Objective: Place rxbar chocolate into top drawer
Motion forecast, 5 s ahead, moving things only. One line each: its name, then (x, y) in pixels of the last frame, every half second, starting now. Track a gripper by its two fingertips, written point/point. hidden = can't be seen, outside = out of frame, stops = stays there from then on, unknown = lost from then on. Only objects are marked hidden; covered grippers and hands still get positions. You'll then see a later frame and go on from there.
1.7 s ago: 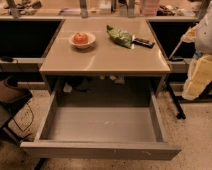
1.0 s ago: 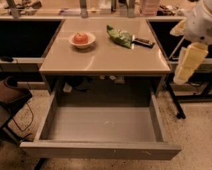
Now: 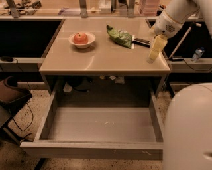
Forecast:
robot gripper: (150, 61)/(148, 33) (146, 57)/(146, 30) (142, 53)/(145, 26) (139, 49)/(145, 24) (140, 47)/(149, 24) (141, 46)/(152, 25) (134, 49)/(145, 29) (126, 51)/(136, 33) (125, 47)/(136, 31) (128, 42)/(139, 26) (128, 43)/(140, 27)

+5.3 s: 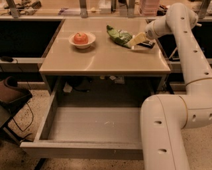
black rxbar chocolate bar: (143, 43) (143, 43) (143, 43) (142, 44) (145, 40) (152, 40) (163, 52) (163, 50) (162, 43) (161, 39) (162, 42)
green chip bag: (120, 37) (120, 37) (120, 37) (120, 37) (118, 38) (116, 40) stops
robot gripper: (128, 45)/(139, 29) (128, 48)/(139, 34) (129, 48)/(139, 36) (129, 48)/(135, 41) (137, 42)/(139, 39) (147, 40)/(149, 38) (158, 52)/(160, 50) (158, 51)/(159, 49) (156, 46)/(158, 44) (155, 42)/(157, 40) (156, 45)/(158, 43)

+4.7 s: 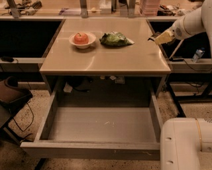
black rxbar chocolate bar: (161, 39) (162, 44) (161, 47) (159, 49) (157, 43) (156, 34) (158, 34) (160, 44) (160, 48) (159, 44) (169, 51)
robot gripper: (155, 42)/(157, 40) (156, 47)/(158, 45) (155, 49)/(157, 47) (153, 50)/(155, 48) (150, 43)/(153, 42) (149, 32)/(151, 34) (151, 32)/(153, 34) (154, 41)/(156, 44) (155, 43)/(157, 48) (153, 38)/(155, 46) (163, 42)/(165, 54)

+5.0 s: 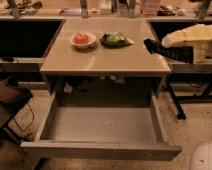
black rxbar chocolate bar: (169, 51) (183, 42) (173, 47) (160, 56) (155, 63) (149, 69) (149, 69) (151, 69) (151, 73) (151, 86) (152, 92)
robot gripper: (163, 42)/(165, 54) (175, 28)/(174, 51) (165, 35)/(167, 55) (152, 48)/(157, 61) (146, 58)/(150, 66) (139, 68)/(142, 69) (139, 68)/(142, 68) (141, 70)/(144, 69) (141, 74)/(144, 72) (142, 87)/(145, 84) (143, 95)/(146, 91)

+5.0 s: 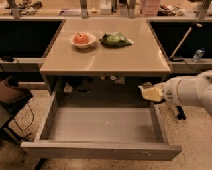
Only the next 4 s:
black rxbar chocolate bar: (152, 92) (152, 92) (153, 94) (153, 95) (146, 112) (138, 129) (134, 130) stops
robot gripper: (143, 95)/(146, 91) (143, 95)/(146, 91) (145, 96)/(147, 92) (146, 97)/(148, 94) (140, 113)/(142, 110) (132, 130)/(134, 127) (128, 131)/(131, 128) stops

